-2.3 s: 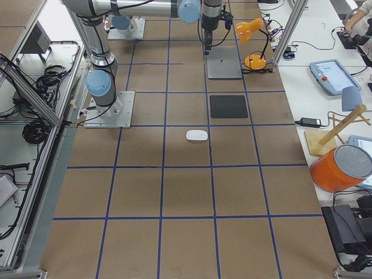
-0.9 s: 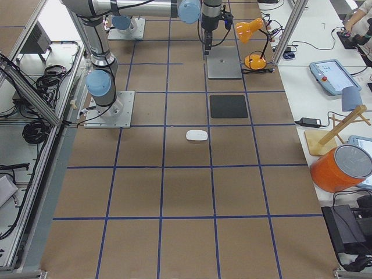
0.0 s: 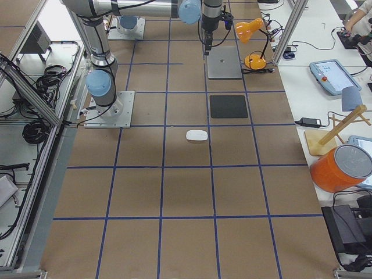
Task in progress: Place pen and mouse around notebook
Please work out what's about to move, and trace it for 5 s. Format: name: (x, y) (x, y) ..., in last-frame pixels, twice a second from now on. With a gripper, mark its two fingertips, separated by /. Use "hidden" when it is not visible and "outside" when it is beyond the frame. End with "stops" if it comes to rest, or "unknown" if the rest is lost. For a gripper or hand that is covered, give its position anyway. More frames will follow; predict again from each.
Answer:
white computer mouse: (196, 135) (196, 135) (196, 135) (196, 135) (196, 135) (196, 135) (196, 135) (195, 135) (201, 131) (208, 126) (215, 116)
pink pen: hidden hidden hidden hidden (188, 10) (188, 10) (188, 10) (188, 10) (188, 10) (190, 10) (197, 10)
robot's left gripper: outside outside outside outside/(190, 2) (189, 2)/(189, 8) (188, 6)/(190, 12) (187, 8)/(189, 13) (189, 9)/(190, 14) (189, 10)/(190, 14) (190, 11)/(190, 12) (198, 5)/(199, 6)
robot's right gripper: (206, 44)/(207, 55) (206, 45)/(206, 56) (206, 65)/(206, 76) (203, 103)/(202, 116) (203, 121)/(203, 134) (200, 126)/(200, 139) (197, 127)/(198, 140) (197, 133)/(197, 141) (199, 133)/(199, 141) (213, 119)/(214, 127) (225, 100)/(226, 107)

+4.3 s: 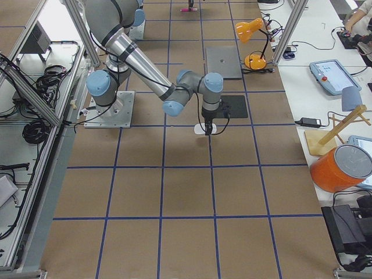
white computer mouse: (205, 129) (212, 119) (219, 109) (224, 102) stops
pink pen: (188, 10) (195, 10) (201, 10) (205, 14) (202, 30) (200, 45) (197, 55) (194, 61) (193, 64) stops
robot's left gripper: (190, 11)/(190, 12) (195, 7)/(195, 8) (203, 3)/(204, 4) (207, 16)/(208, 17) (206, 30)/(208, 31) (202, 45)/(204, 45) (196, 57)/(198, 57) (193, 61)/(195, 62) (192, 63)/(195, 64) (191, 62)/(197, 63) (194, 51)/(206, 56)
robot's right gripper: (206, 127)/(207, 135) (223, 103)/(225, 110) (226, 100)/(226, 107) (227, 96)/(228, 107) (231, 79)/(233, 90) (212, 50)/(214, 61) (204, 45)/(206, 56) (206, 39)/(209, 50) stops

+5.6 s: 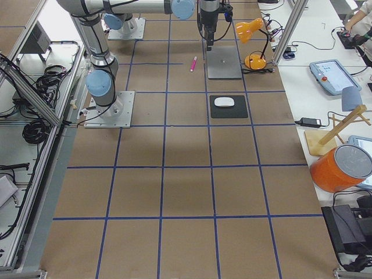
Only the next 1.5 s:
robot's left gripper: (201, 32)/(210, 38) (204, 13)/(208, 20) outside/(205, 6) outside

